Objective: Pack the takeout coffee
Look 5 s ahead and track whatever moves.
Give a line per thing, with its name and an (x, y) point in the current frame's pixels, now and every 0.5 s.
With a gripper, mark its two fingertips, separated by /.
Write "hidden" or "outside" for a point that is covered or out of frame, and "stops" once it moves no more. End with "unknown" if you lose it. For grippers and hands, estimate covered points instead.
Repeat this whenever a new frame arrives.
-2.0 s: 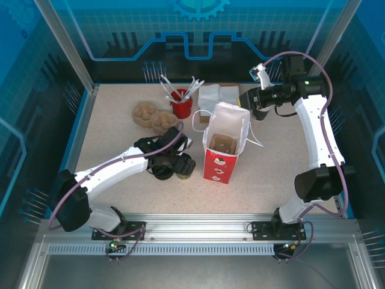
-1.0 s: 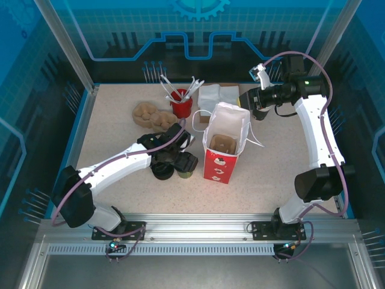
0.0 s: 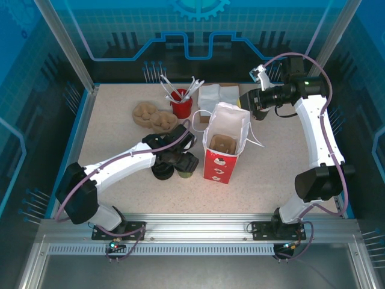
green coffee cup with black lid: (185, 165) (186, 166) (187, 159) (185, 148) (183, 136) (197, 132) (206, 134) (209, 140) (210, 144) (211, 148) (212, 151)
red and white paper bag: (225, 142) (225, 142) (225, 142) (225, 142) (225, 142) (221, 144) (208, 148) stops
brown pulp cup carrier: (222, 149) (222, 149) (222, 149) (222, 149) (222, 149) (219, 152) (208, 155) (207, 158) (206, 159) (206, 160) (207, 162)
robot's left gripper: (177, 157)/(192, 165) (180, 158)/(193, 165) (178, 152)/(192, 159) (171, 137)/(186, 145) (171, 129)/(187, 137) (184, 123)/(199, 133) (195, 125)/(210, 134) (199, 131)/(214, 140) (202, 134)/(217, 142) (200, 138)/(214, 145) (203, 143)/(217, 150)
robot's right gripper: (237, 104)/(243, 102) (237, 104)/(243, 102) (238, 102)/(244, 100) (233, 109)/(240, 106) (230, 112)/(232, 110) (227, 112)/(228, 112) (222, 115)/(222, 115) (221, 118)/(221, 118) (220, 118)/(220, 118) (220, 117)/(220, 117) (217, 119)/(217, 119)

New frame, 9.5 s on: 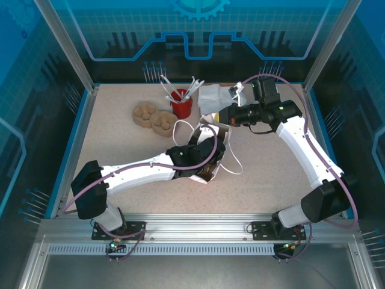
red and white paper bag: (209, 149) (206, 152) (203, 155) (201, 158) (200, 160) (200, 161) (200, 161) (200, 160) (200, 160) (200, 155) (200, 154)
brown pulp cup carrier: (208, 164) (205, 166) (202, 167) (200, 169) (200, 169) (200, 169) (200, 169) (200, 169) (200, 168) (202, 163) (202, 162)
robot's left gripper: (200, 140)/(216, 145) (198, 140)/(214, 144) (197, 144)/(213, 148) (195, 151)/(211, 155) (196, 152)/(212, 156) (197, 153)/(211, 156) (197, 153)/(212, 156) (198, 152)/(212, 155) (198, 151)/(215, 155) (196, 148)/(216, 151) (195, 147)/(216, 151)
robot's right gripper: (216, 119)/(216, 119) (215, 120)/(215, 120) (214, 123)/(214, 123) (213, 128)/(213, 128) (214, 128)/(214, 128) (214, 128)/(214, 128) (214, 128)/(214, 128) (215, 128)/(215, 128) (216, 128)/(216, 128) (216, 124)/(216, 124) (217, 124)/(217, 124)

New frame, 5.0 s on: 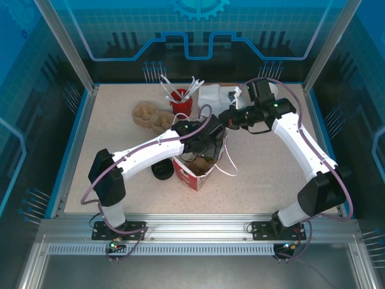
robot's left gripper: (195, 147)/(216, 151) (198, 137)/(219, 140) (188, 115)/(212, 117) (170, 116)/(194, 116) (173, 141)/(194, 140) (182, 153)/(201, 151) (185, 155)/(204, 152) (168, 132)/(189, 128) (156, 114)/(177, 107) (148, 102)/(166, 93) (144, 84)/(161, 75)
robot's right gripper: (217, 124)/(217, 124) (219, 127)/(219, 127) (216, 118)/(220, 118) (229, 115)/(238, 117) (231, 142)/(241, 146) (226, 136)/(236, 141) (219, 124)/(228, 129) (219, 123)/(229, 127) (213, 118)/(221, 122) (217, 107)/(225, 111) (242, 109)/(249, 112)

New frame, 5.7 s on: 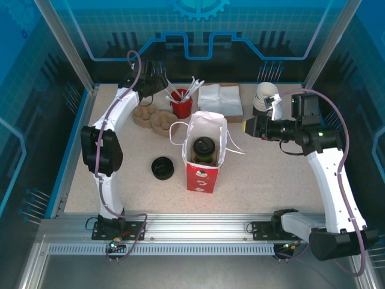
white wrapped straw: (171, 96) (171, 96) (171, 96) (171, 97) (172, 98) (172, 93) (169, 86) (170, 88) (188, 126) (192, 141) (193, 148)
robot's left gripper: (151, 89)/(163, 83) (155, 91)/(165, 86) (160, 86)/(167, 83) (160, 87)/(166, 84) (161, 90)/(164, 89) (161, 85)/(162, 85) (150, 68)/(152, 68) (149, 64)/(150, 64) (175, 106)/(176, 106) (187, 132)/(188, 132) (193, 141)/(193, 141)
robot's right gripper: (243, 127)/(248, 128) (245, 133)/(250, 133) (245, 133)/(250, 133) (245, 134)/(250, 134) (245, 134)/(250, 134) (245, 133)/(250, 134) (245, 128)/(251, 128) (251, 116)/(258, 116) (251, 106)/(258, 109) (243, 99)/(251, 102) (234, 97)/(241, 98)

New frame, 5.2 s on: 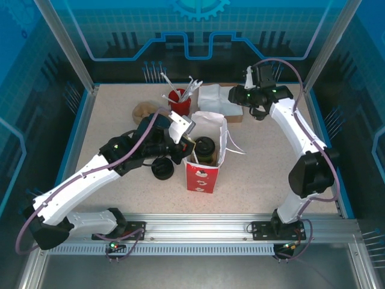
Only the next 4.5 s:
white paper napkin: (220, 99) (220, 99) (220, 99) (220, 99) (220, 99) (220, 99) (220, 99) (221, 94) (224, 75) (227, 58)
robot's left gripper: (194, 144)/(195, 145) (190, 144)/(198, 150) (175, 137)/(187, 146) (167, 138)/(182, 147) (163, 139)/(179, 147) (160, 139)/(175, 147) (159, 140)/(175, 148) (159, 140)/(174, 148) (157, 140)/(173, 147) (157, 134)/(175, 140)
robot's right gripper: (231, 97)/(238, 98) (224, 101)/(232, 102) (218, 95)/(227, 96) (216, 98)/(226, 99) (215, 102)/(225, 101) (216, 104)/(224, 103) (218, 104)/(221, 103) (220, 93)/(220, 93) (226, 76)/(226, 76) (234, 55)/(234, 55)

